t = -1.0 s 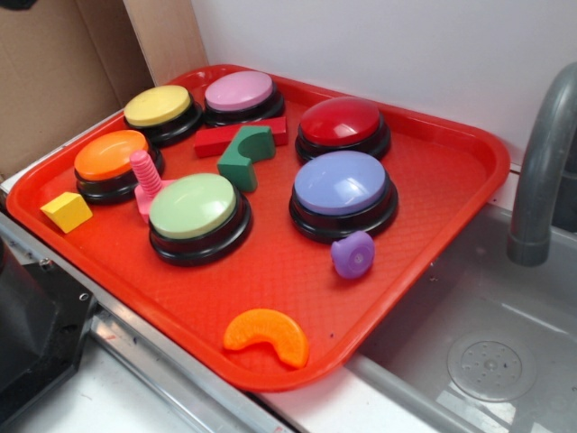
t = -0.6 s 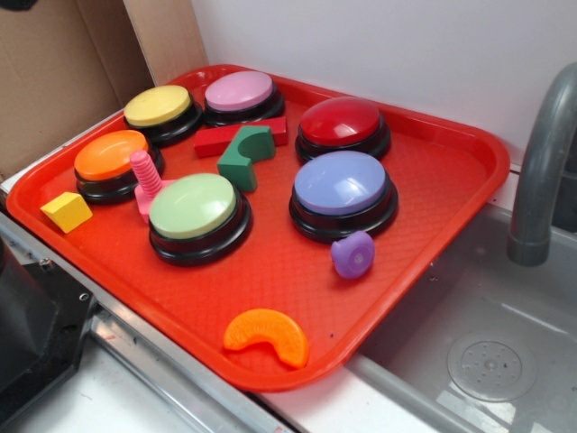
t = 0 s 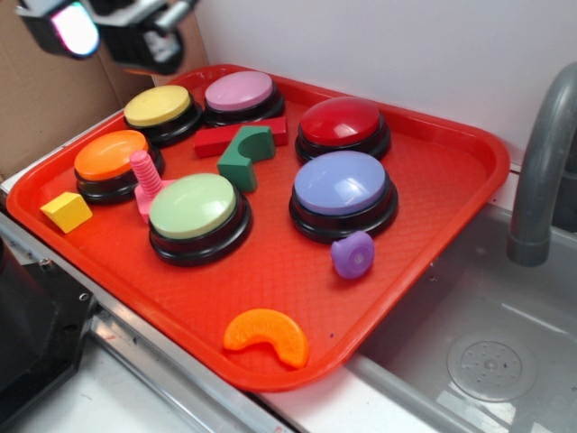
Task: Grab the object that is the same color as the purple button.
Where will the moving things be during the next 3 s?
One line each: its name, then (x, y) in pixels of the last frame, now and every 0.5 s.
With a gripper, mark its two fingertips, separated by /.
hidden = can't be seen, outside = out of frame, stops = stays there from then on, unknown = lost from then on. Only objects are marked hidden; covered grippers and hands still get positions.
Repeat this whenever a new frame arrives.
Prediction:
small purple plastic toy: (352, 254) (352, 254) (352, 254) (350, 255) (327, 232) (286, 171) (246, 110)
robot's right gripper: (108, 66)/(173, 76) (233, 140)/(322, 142) (298, 224)/(387, 217) (314, 258)/(400, 246) (323, 271)/(382, 259) (309, 242)/(364, 242) (244, 118)/(293, 123)

